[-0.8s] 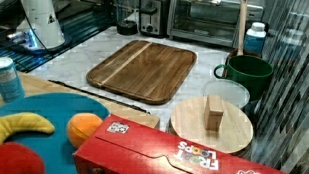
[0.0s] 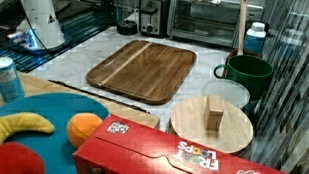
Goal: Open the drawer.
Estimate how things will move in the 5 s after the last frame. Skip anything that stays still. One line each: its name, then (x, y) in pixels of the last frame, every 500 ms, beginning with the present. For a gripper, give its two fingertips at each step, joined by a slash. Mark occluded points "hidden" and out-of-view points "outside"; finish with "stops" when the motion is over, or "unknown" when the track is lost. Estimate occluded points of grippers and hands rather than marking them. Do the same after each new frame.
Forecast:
black two-finger gripper with blue tips: outside outside outside (138, 40)/(151, 32) (135, 47)/(148, 38) (132, 55)/(145, 46) (126, 68)/(141, 57) (110, 87)/(128, 75) (107, 95)/(125, 83) (106, 101)/(125, 88) (106, 106)/(125, 94)

